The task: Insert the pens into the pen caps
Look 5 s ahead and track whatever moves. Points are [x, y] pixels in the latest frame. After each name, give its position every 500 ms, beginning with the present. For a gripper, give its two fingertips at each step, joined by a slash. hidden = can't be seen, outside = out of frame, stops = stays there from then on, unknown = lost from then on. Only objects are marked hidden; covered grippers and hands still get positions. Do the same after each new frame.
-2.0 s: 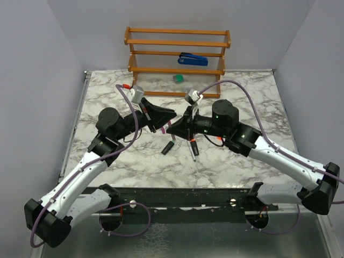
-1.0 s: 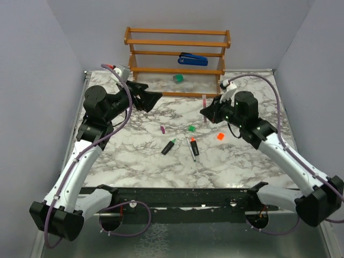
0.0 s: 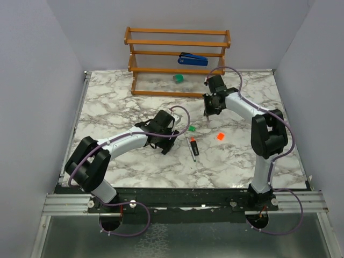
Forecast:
pink pen: [207, 111] hidden [207, 121] [207, 121] hidden hidden hidden hidden hidden hidden hidden
black highlighter with green tip: [168, 147] [168, 147] hidden hidden hidden [180, 124] [178, 124] [177, 126] [177, 127] [177, 130] [177, 132]
robot's left gripper: [161, 142]/[171, 148] [164, 146]/[173, 152] [170, 148]/[173, 150] [170, 147]/[173, 149] [178, 130]/[181, 132] [178, 127]/[182, 129] [176, 129]/[180, 130] [177, 130]/[180, 132] [174, 132]/[183, 137] [175, 133]/[180, 137] [181, 138]/[182, 139]
robot's right gripper: [206, 115]/[207, 115] [206, 121]/[208, 121] [205, 117]/[213, 116] [204, 111]/[212, 110] [191, 121]/[197, 120] [181, 124]/[186, 123] [179, 124]/[182, 123] [177, 124]/[179, 123] [178, 124]/[179, 123] [178, 126]/[179, 126] [178, 128]/[178, 127]

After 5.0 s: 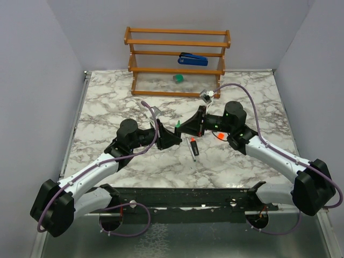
black highlighter with green tip: [177, 132] [177, 136] [165, 128] [157, 126] [156, 128] [156, 129] [159, 131] [163, 133] [164, 135] stops
robot's left gripper: [181, 138]/[182, 139] [180, 139]/[181, 141] [167, 135]/[167, 135] [157, 131]/[158, 132] [157, 133]/[157, 134] [157, 133]/[157, 134] [158, 135]/[159, 135] [164, 139]/[164, 139] [165, 140]/[165, 141] stops
robot's right gripper: [178, 128]/[178, 127] [176, 122]/[183, 117] [196, 94]/[203, 104] [188, 118]/[190, 128] [193, 120]/[194, 129] [192, 124]/[192, 131] [191, 122]/[191, 122] [193, 109]/[196, 114] [183, 118]/[187, 124] [185, 122]/[188, 128] [186, 122]/[190, 132]

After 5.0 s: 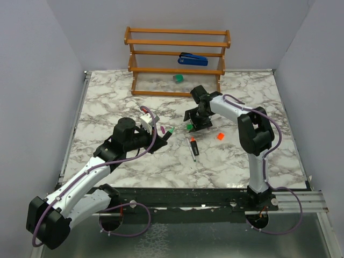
black highlighter with green tip: [166, 137] [166, 137] [166, 137] [167, 136] [170, 136] [173, 133] stops
green pen cap: [190, 127] [190, 127] [190, 128] [192, 127] [193, 115] [191, 115] [183, 118] [182, 116] [178, 115] [177, 120] [178, 118]
robot's left gripper: [167, 142]/[167, 142] [167, 142]/[167, 142] [167, 142]/[167, 142] [167, 141]/[167, 142] [172, 141]/[173, 142] [175, 138]/[176, 138] stops
robot's right gripper: [186, 121]/[190, 132] [190, 125]/[192, 130] [191, 127]/[192, 131] [193, 129]/[194, 130] [194, 109]/[197, 110] [190, 112]/[193, 113] [181, 117]/[185, 118] [181, 114]/[184, 115] [178, 112]/[181, 113] [177, 117]/[180, 118] [178, 115]/[181, 116]

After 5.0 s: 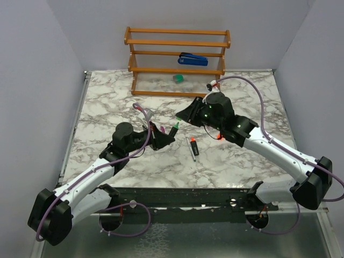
black highlighter with green tip: [173, 133] [172, 134] [172, 133] [173, 130] [173, 127] [173, 127] [172, 127] [171, 127] [169, 127] [167, 126] [166, 126]
green pen cap: [178, 118] [176, 124] [176, 125] [175, 122] [175, 118] [174, 118] [174, 118] [172, 118] [170, 118] [168, 117] [167, 117]
robot's left gripper: [174, 138]/[175, 139] [174, 140]/[174, 140] [174, 139]/[174, 139] [175, 133]/[176, 134] [176, 130]/[176, 130] [175, 130]/[175, 130] [174, 130]/[174, 130] [172, 129]/[173, 130] [170, 130]/[170, 130] stops
robot's right gripper: [179, 114]/[182, 115] [176, 122]/[179, 123] [175, 123]/[177, 124] [173, 119]/[176, 119] [174, 116]/[177, 116] [173, 117]/[176, 117] [172, 117]/[175, 117] [171, 118]/[174, 118] [168, 119]/[171, 118] [166, 118]/[169, 118] [165, 118]/[169, 117]

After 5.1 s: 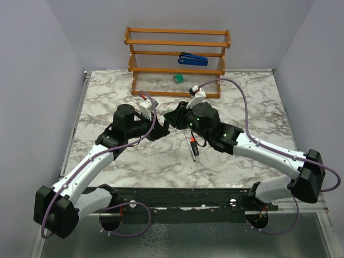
black highlighter with green tip: [166, 126] [160, 112] [154, 96] [149, 85] [152, 98] [149, 112] [143, 124] [140, 133] stops
green pen cap: [167, 117] [161, 102] [152, 85] [146, 75] [150, 89] [152, 98] hidden hidden hidden hidden [137, 126]
robot's left gripper: [168, 128]/[168, 129] [168, 129]/[169, 129] [168, 127]/[169, 127] [152, 85]/[153, 86] [156, 97]/[156, 97] [148, 119]/[149, 119] [140, 135]/[141, 135] [140, 138]/[142, 138] [138, 135]/[146, 135] [140, 124]/[151, 125] [140, 122]/[151, 122]
robot's right gripper: [165, 118]/[168, 118] [165, 119]/[168, 118] [166, 118]/[170, 117] [170, 171]/[170, 171] [173, 159]/[185, 149] [187, 146]/[203, 136] [192, 147]/[208, 143] [190, 145]/[205, 143] [191, 138]/[202, 136] [193, 142]/[202, 141] [193, 143]/[200, 142]

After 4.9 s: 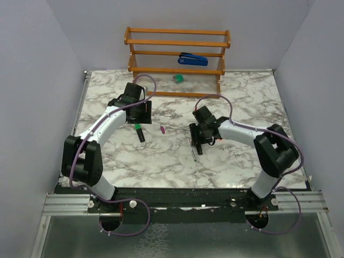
black highlighter with orange tip: [198, 146] [198, 146] [199, 146] [204, 141] [196, 132] [190, 129] [189, 128] [189, 127] [188, 127] [187, 126] [185, 125]
robot's left gripper: [140, 122]/[151, 122] [138, 123]/[149, 123] [139, 123]/[150, 123] [150, 129]/[159, 130] [174, 131]/[182, 133] [183, 133]/[191, 134] [185, 131]/[192, 131] [187, 129]/[193, 130] stops
robot's right gripper: [193, 144]/[201, 142] [194, 142]/[199, 141] [196, 142]/[201, 141] [201, 131]/[206, 131] [191, 126]/[196, 125] [186, 122]/[191, 121] [185, 121]/[190, 121] [184, 120]/[189, 120] stops

